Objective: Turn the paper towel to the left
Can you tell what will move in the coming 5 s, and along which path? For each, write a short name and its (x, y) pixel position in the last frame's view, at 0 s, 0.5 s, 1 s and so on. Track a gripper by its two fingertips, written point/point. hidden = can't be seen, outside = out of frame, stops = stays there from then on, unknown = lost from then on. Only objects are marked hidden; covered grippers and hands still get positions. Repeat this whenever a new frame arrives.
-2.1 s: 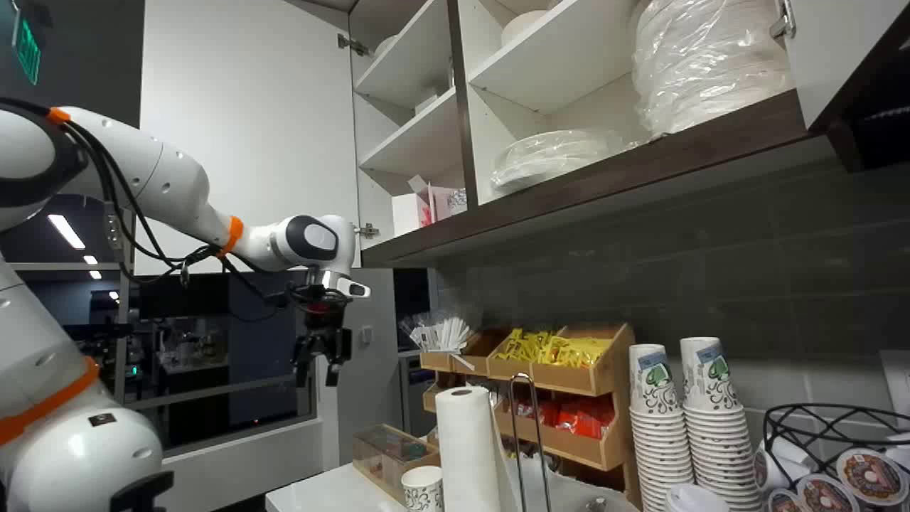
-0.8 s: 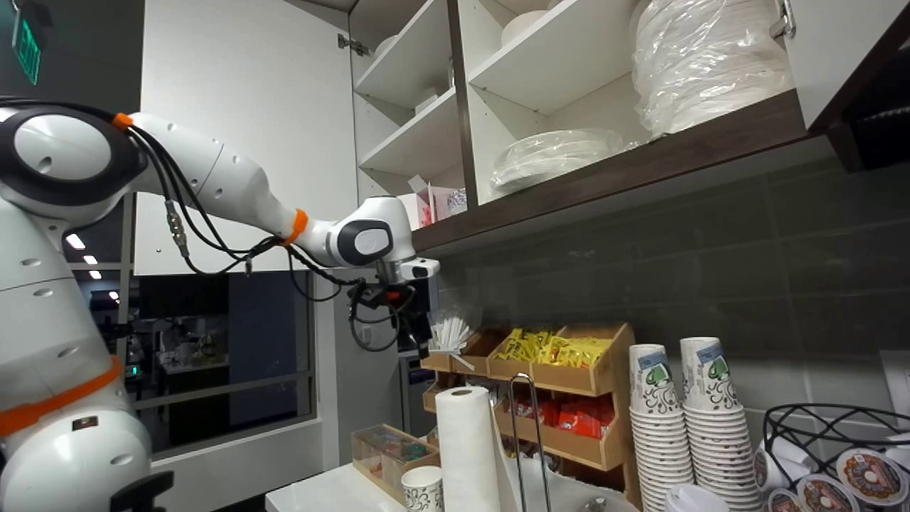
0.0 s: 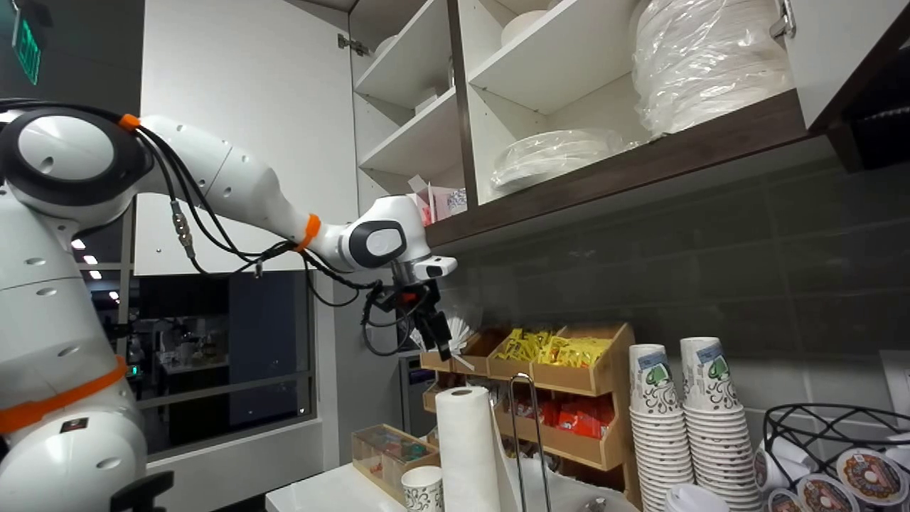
white paper towel roll: (471, 459) (471, 459) (471, 459) (471, 459) (471, 459) (470, 459) (470, 458) (475, 450) (481, 443) stops
gripper: (447, 358)/(432, 349) (464, 365)/(449, 356) (467, 380)/(452, 371) (462, 391)/(447, 382) (460, 394)/(442, 386) (459, 402)/(448, 397) (457, 401)/(451, 398) (463, 385)/(458, 384) (460, 380)/(452, 380) stops

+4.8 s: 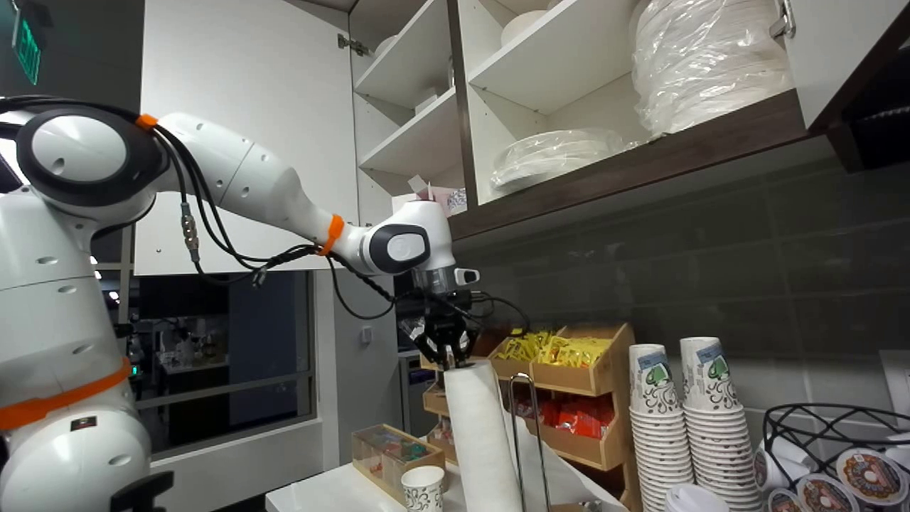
gripper: (459, 379)/(450, 380) (458, 385)/(448, 387) (457, 388)/(448, 391) (456, 396)/(447, 399) (456, 396)/(447, 399) (457, 398)/(450, 401) (459, 405)/(453, 410) (468, 396)/(450, 408) (476, 384)/(443, 399) (482, 384)/(445, 400) (483, 388)/(443, 402)

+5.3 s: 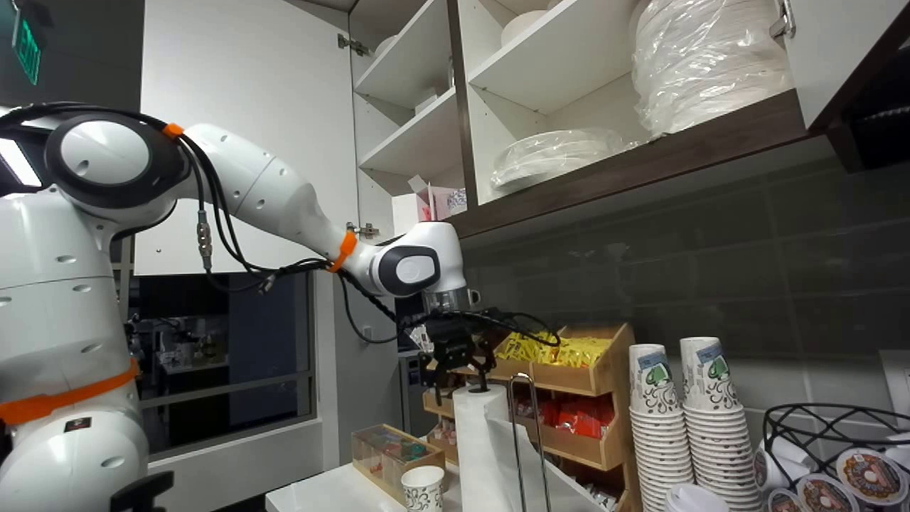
gripper: (482, 392)/(441, 404) (480, 398)/(440, 408) (470, 408)/(453, 414) (467, 408)/(459, 414) (467, 409)/(460, 414) (469, 409)/(464, 414) (473, 410)/(472, 416) (467, 407)/(467, 413) (466, 406)/(467, 412) (461, 406)/(463, 411) (454, 405)/(457, 408)

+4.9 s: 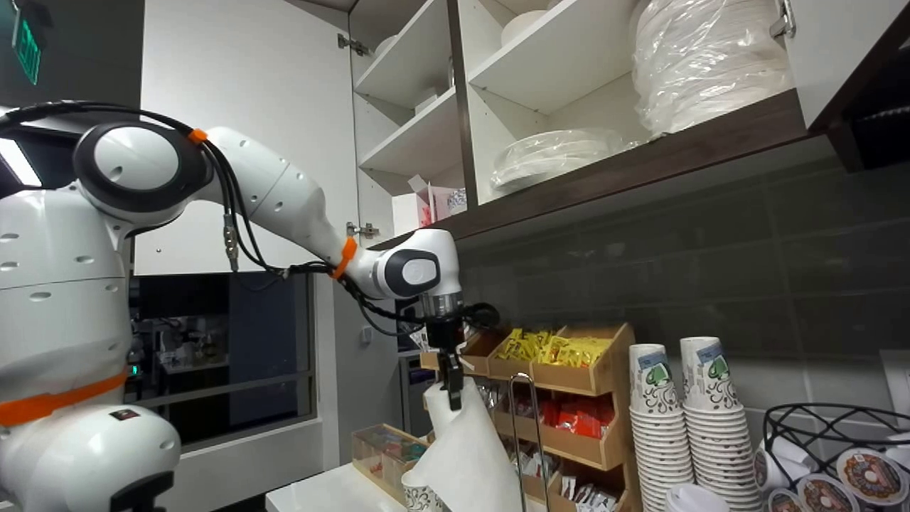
white paper towel roll: (471, 455) (480, 454) (491, 453) (495, 451) (496, 451) (496, 451) (496, 451) (496, 451) (500, 450) (505, 450) (507, 449)
gripper: (453, 404)/(456, 408) (467, 403)/(471, 410) (478, 377)/(484, 396) (492, 368)/(491, 387) (489, 374)/(471, 392) (481, 376)/(453, 392) (485, 375)/(453, 392) (488, 380)/(453, 396) (491, 388)/(456, 402) (491, 393)/(477, 402) (492, 395)/(486, 401)

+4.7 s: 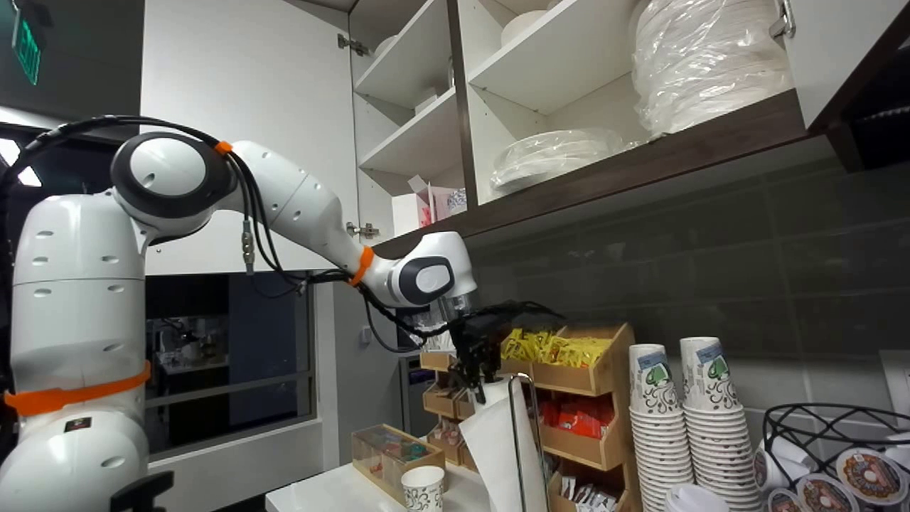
white paper towel roll: (506, 449) (507, 448) (507, 447) (504, 441) (497, 440) (480, 448) (481, 451) (486, 453) (499, 452) (508, 450) (506, 449)
gripper: (491, 394)/(482, 401) (493, 394)/(488, 400) (495, 393)/(493, 399) (489, 385)/(488, 390) (485, 382)/(487, 387) (461, 386)/(463, 390) (468, 392)/(470, 396) (473, 399)/(476, 404) (478, 391)/(485, 404) (481, 374)/(489, 395) (494, 357)/(491, 379)

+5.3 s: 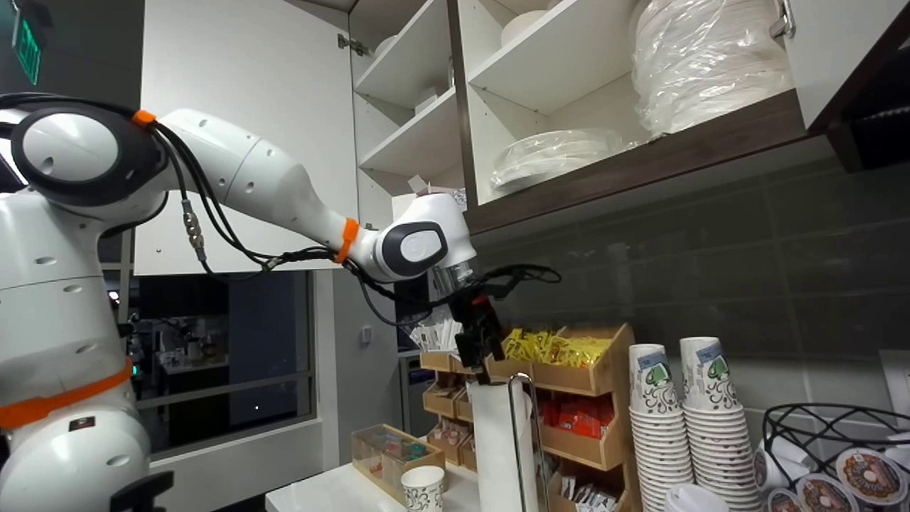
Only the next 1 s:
gripper: (499, 361)/(486, 382) (487, 367)/(456, 384) (493, 359)/(453, 375)

